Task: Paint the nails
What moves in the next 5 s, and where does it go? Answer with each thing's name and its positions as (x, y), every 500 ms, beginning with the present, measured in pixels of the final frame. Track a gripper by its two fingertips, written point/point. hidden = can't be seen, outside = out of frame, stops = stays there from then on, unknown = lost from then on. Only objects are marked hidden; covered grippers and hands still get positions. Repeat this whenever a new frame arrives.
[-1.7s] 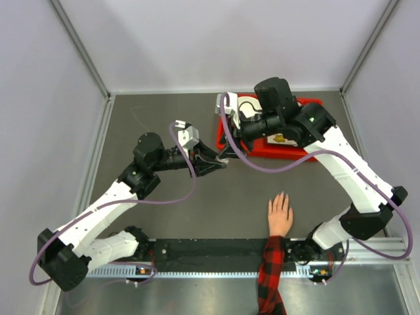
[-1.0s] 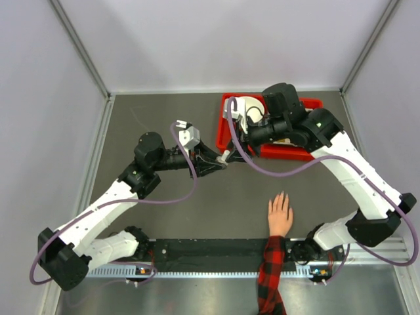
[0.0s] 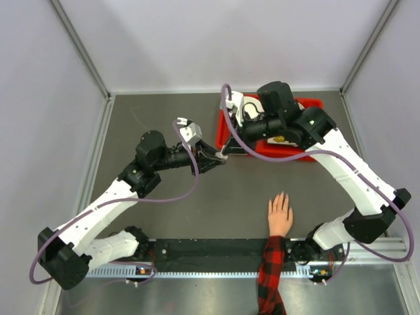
nail polish bottle with white cap: (222, 154) (217, 147) (221, 149) (224, 157) (224, 157) (218, 147) (225, 159) (226, 163) (223, 157) (219, 152) (225, 158)
robot's left gripper: (224, 155)/(225, 160) (214, 142)/(218, 146) (225, 155)/(227, 160) (228, 162)/(229, 167) (222, 150)/(225, 155) (216, 144)/(219, 149) (227, 161)/(228, 166) (229, 165)/(229, 171) (224, 157)/(226, 162) (221, 151)/(224, 156) (227, 161)/(228, 166)
robot's right gripper: (222, 151)/(223, 151) (211, 138)/(219, 137) (225, 150)/(234, 136) (225, 159)/(227, 151) (221, 147)/(222, 146) (214, 138)/(230, 134) (228, 163)/(232, 151) (227, 163)/(228, 158) (224, 151)/(225, 151) (224, 142)/(243, 135) (225, 163)/(229, 152)

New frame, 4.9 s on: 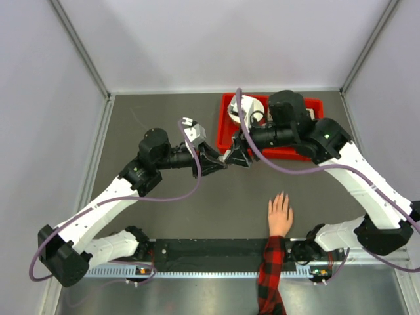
nail polish bottle with white cap: (224, 157) (225, 163) (224, 161) (222, 156) (224, 162) (226, 165) (222, 159) (221, 159) (241, 163) hidden hidden
robot's left gripper: (227, 160)/(228, 165) (228, 164)/(228, 170) (226, 161)/(227, 166) (223, 156)/(225, 161) (227, 165)/(228, 170) (229, 167)/(229, 172) (224, 158)/(226, 163) (216, 146)/(223, 160) (188, 134)/(207, 154) (178, 134)/(200, 146) (173, 135)/(196, 146)
robot's right gripper: (225, 161)/(230, 150) (224, 163)/(225, 157) (223, 154)/(223, 154) (218, 146)/(234, 141) (226, 162)/(229, 153) (225, 165)/(226, 160) (220, 154)/(221, 153) (219, 151)/(220, 151) (248, 151)/(250, 151) (262, 166)/(263, 167) (265, 169)/(266, 170)

